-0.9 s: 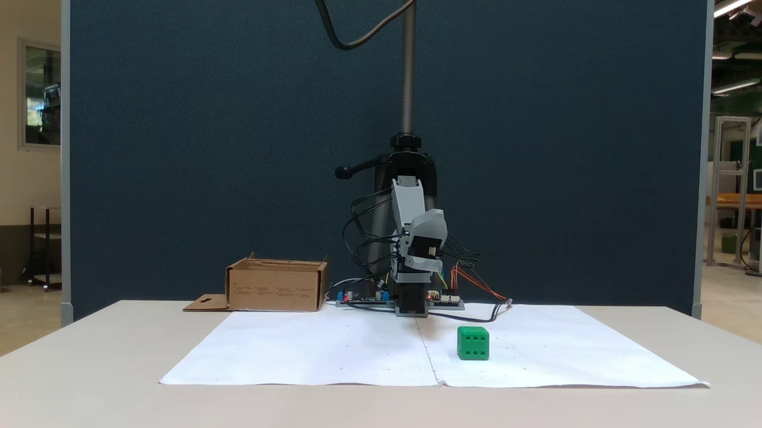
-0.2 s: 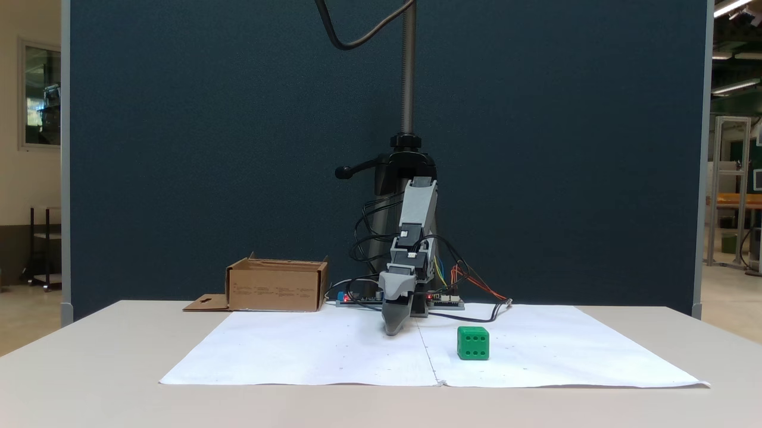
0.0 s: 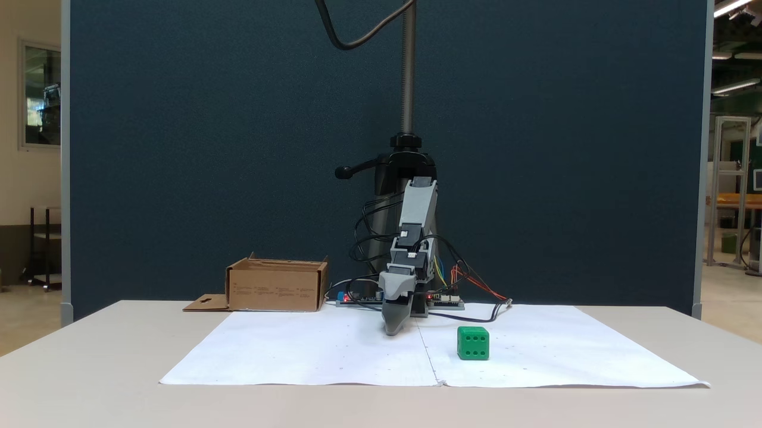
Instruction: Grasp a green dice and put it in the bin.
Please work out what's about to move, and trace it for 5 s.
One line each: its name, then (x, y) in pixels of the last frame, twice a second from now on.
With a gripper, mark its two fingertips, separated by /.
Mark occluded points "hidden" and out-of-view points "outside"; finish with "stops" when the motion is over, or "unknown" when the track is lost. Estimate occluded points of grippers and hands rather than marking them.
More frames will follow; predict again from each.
green dice: (474, 344) (474, 344) (474, 344) (474, 344) (474, 344) (474, 344) (474, 343) (452, 334) (347, 291) (279, 256) (269, 244)
gray robot gripper: (391, 334)/(392, 332) (394, 318)/(395, 317) (424, 258)/(428, 280) (451, 273)/(449, 285) (460, 297)/(455, 300) (465, 318)/(458, 317) (466, 344)/(461, 340) (444, 348)/(445, 340) (330, 298)/(354, 298) (258, 259)/(292, 265) (254, 243)/(281, 250)

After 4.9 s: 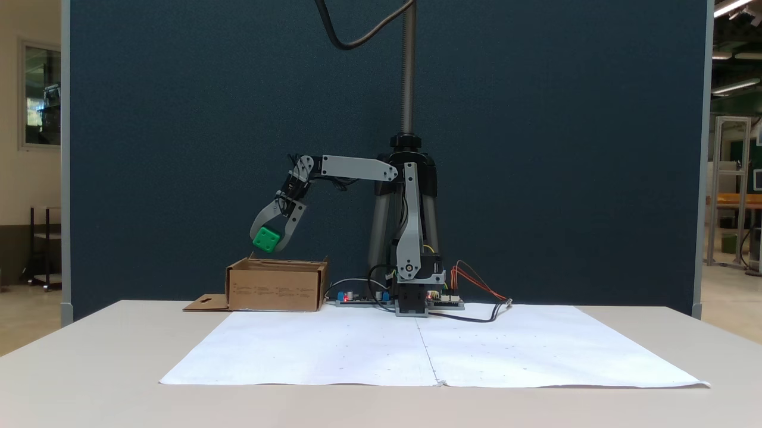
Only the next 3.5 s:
green dice: (267, 239) (276, 264) hidden hidden hidden hidden hidden hidden
gray robot gripper: (251, 243)/(279, 250) (264, 246)/(293, 253) (242, 207)/(275, 231) (373, 275)/(381, 285) (422, 323)/(421, 322) (415, 331)/(415, 329) (398, 253)/(398, 259) (412, 213)/(412, 215)

